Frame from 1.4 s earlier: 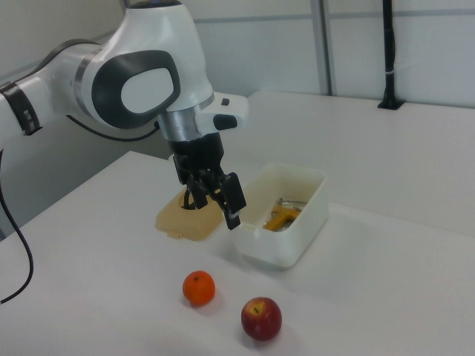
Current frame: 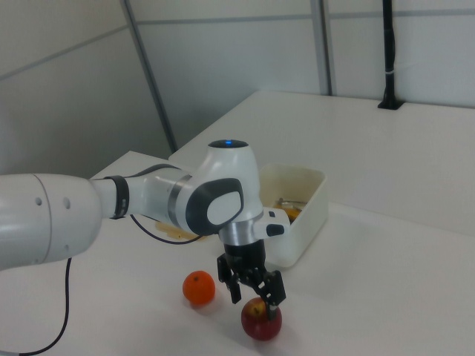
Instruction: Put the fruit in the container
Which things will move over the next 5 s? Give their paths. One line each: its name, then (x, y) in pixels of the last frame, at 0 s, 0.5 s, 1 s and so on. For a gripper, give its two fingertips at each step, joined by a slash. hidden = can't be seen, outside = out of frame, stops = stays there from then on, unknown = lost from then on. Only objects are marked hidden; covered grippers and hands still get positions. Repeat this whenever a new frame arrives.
red apple: (261, 319) (262, 320) (267, 275) (273, 219) (277, 190) (280, 212) (282, 225) stops
orange: (199, 288) (199, 288) (199, 288) (199, 288) (199, 288) (199, 288) (199, 288) (199, 288) (211, 258) (227, 221) (235, 217)
gripper: (271, 317)/(239, 302) (275, 325)/(243, 311) (278, 309)/(250, 298) (280, 208)/(250, 205) (285, 187)/(256, 182) (260, 230)/(224, 227) (226, 265)/(189, 263) (211, 284)/(177, 282) (215, 285)/(187, 283) (238, 228)/(210, 226) (267, 198)/(244, 191)

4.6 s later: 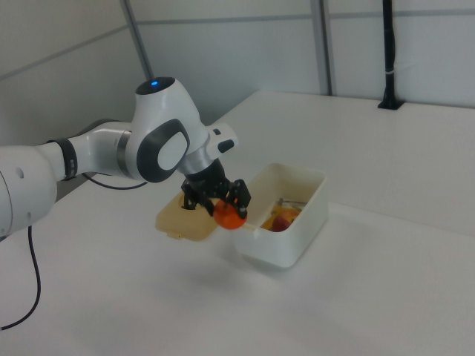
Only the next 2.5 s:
orange: (230, 213) (236, 218) (243, 224) (248, 228) stops
gripper: (244, 214)/(217, 212) (272, 201)/(249, 193) (281, 193)/(253, 181) (230, 209)/(202, 195) (210, 222)/(181, 209) (214, 222)/(183, 211)

